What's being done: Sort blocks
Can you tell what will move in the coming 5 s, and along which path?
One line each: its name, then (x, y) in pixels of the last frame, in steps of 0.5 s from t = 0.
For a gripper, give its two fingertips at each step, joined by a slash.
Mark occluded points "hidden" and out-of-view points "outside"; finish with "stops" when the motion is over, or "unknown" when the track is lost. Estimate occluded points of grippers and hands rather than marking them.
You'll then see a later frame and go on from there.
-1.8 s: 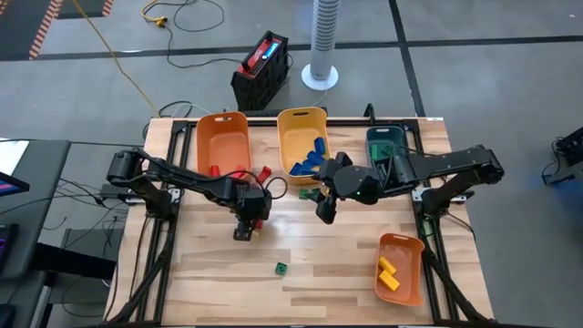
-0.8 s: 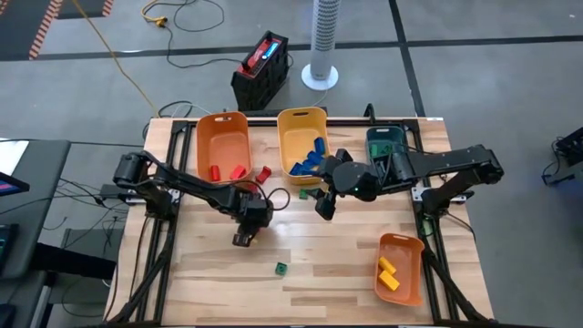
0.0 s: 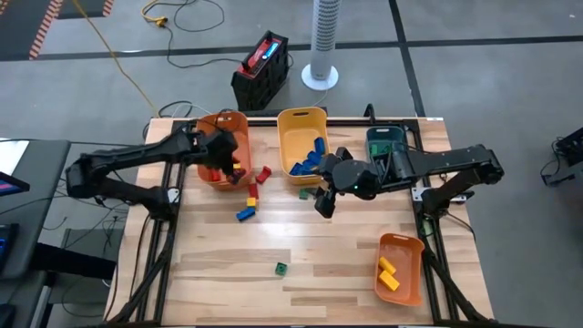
long blue block: (246, 214) (246, 214) (246, 214) (246, 214) (246, 214) (250, 215) (256, 217) (263, 216) (269, 207) (275, 198) (284, 174)
robot's left gripper: (233, 160)/(238, 165) (225, 169)/(234, 175) (242, 168)/(247, 180) (237, 214)/(242, 226) (240, 216)/(246, 227) (250, 214)/(254, 223) (256, 222)/(256, 223) (258, 212)/(265, 224) (259, 218)/(265, 227) (273, 210)/(275, 213) (286, 166)/(289, 169)

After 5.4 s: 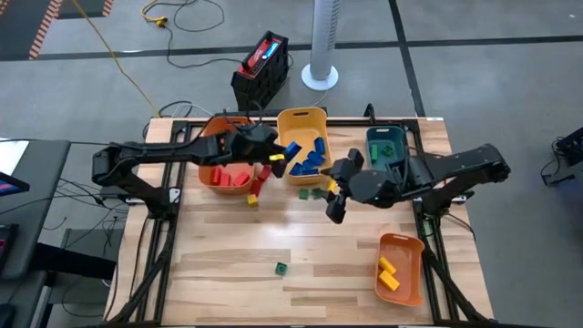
long blue block: (291, 151) (302, 155) (307, 163) stops
robot's left gripper: (290, 151)/(293, 154) (299, 157)/(302, 160) (303, 154)/(308, 159) (290, 167)/(293, 176) (265, 207)/(265, 217) (252, 211)/(249, 220) (253, 201)/(248, 208) (255, 199)/(249, 206) (252, 198)/(241, 204) (258, 201)/(247, 206) (270, 208)/(259, 214)

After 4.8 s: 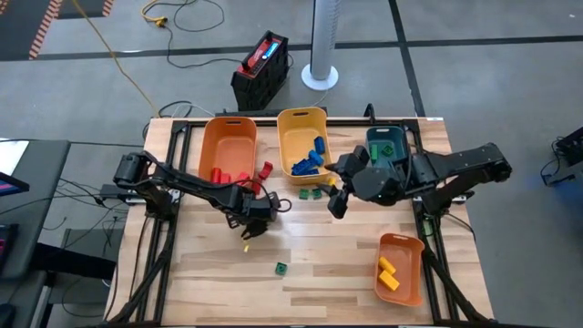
yellow cube block: hidden hidden hidden hidden hidden (315, 180) (320, 182) (327, 186) (327, 190) stops
robot's left gripper: (268, 209)/(256, 214) (270, 210)/(260, 217) (269, 209)/(259, 216) (269, 208)/(262, 214) (272, 207)/(268, 213) (300, 184)/(299, 192) (319, 168)/(320, 176) (324, 181)/(325, 190) (325, 187)/(325, 196) stops
robot's right gripper: (317, 184)/(326, 168) (316, 182)/(326, 166) (316, 182)/(325, 166) (316, 182)/(326, 166) (320, 184)/(329, 167) (340, 187)/(352, 175) (329, 181)/(341, 174) (343, 200)/(347, 182) (331, 203)/(334, 185) (323, 201)/(324, 183) (324, 201)/(325, 188)

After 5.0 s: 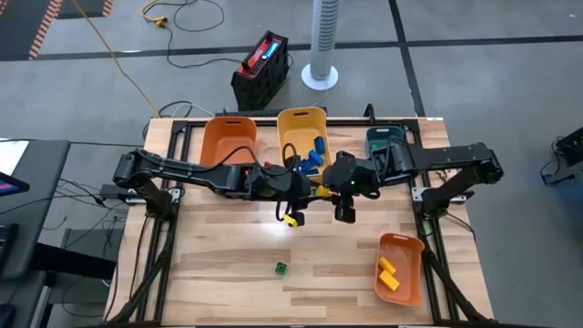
yellow cube block: (323, 191) (341, 195) (355, 199) hidden hidden (392, 248) stops
robot's left gripper: (321, 187)/(322, 195) (320, 187)/(321, 199) (312, 190)/(313, 204) (307, 177)/(309, 191) (296, 171)/(299, 186) (287, 170)/(291, 184) (281, 167)/(286, 181) (252, 227)/(246, 241) (267, 252)/(262, 266) (290, 259)/(288, 274) (291, 261)/(284, 281)
robot's right gripper: (324, 201)/(325, 188) (326, 198)/(326, 190) (373, 219)/(374, 212) (397, 251)/(398, 244) (392, 260)/(395, 250) (396, 242)/(402, 231) (328, 194)/(337, 188) (301, 221)/(311, 216) (308, 206)/(318, 202) (323, 193)/(332, 186) (325, 198)/(334, 190)

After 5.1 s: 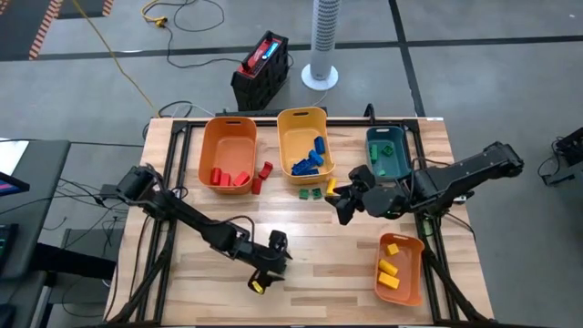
dark green square block: (281, 269) (281, 269) (281, 269) (281, 250) (281, 220) (289, 200) (291, 194) (291, 195) (293, 199) stops
robot's left gripper: (292, 261)/(285, 280) (290, 260)/(283, 279) (290, 263)/(283, 281) (287, 267)/(284, 275) (288, 226)/(288, 235) (296, 191)/(298, 199) (300, 189)/(302, 198) (298, 188)/(300, 196) (300, 193)/(301, 202) stops
robot's right gripper: (325, 198)/(333, 190) (325, 197)/(333, 190) (324, 197)/(333, 190) (324, 197)/(333, 191) (330, 223)/(336, 215) (298, 212)/(304, 205) (293, 205)/(298, 197) (296, 210)/(302, 202) (304, 202)/(310, 194) (291, 201)/(296, 193) (285, 197)/(289, 191)

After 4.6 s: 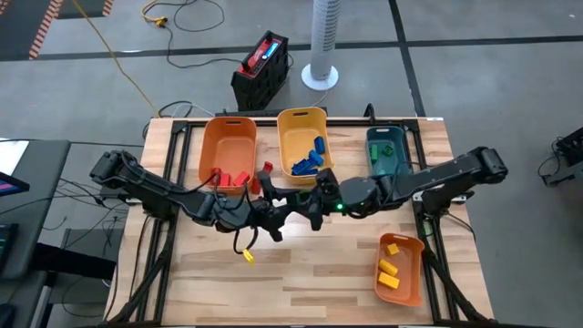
dark green square block: (294, 199) (296, 199) (326, 189) hidden hidden (383, 156) stops
robot's left gripper: (300, 192)/(302, 201) (301, 193)/(303, 204) (297, 187)/(301, 202) (288, 202)/(292, 215) (273, 208)/(277, 221) (272, 208)/(276, 220) (272, 206)/(276, 219) (275, 200)/(280, 212) (274, 207)/(278, 218) (272, 209)/(276, 221) (271, 211)/(275, 223)
robot's right gripper: (287, 203)/(293, 195) (285, 196)/(288, 191) (309, 198)/(311, 195) (370, 161)/(374, 160) (377, 166)/(382, 165) (375, 167)/(385, 165) (359, 165)/(370, 161) (333, 190)/(344, 186) (322, 189)/(337, 185) (322, 193)/(339, 190) (327, 193)/(336, 191)

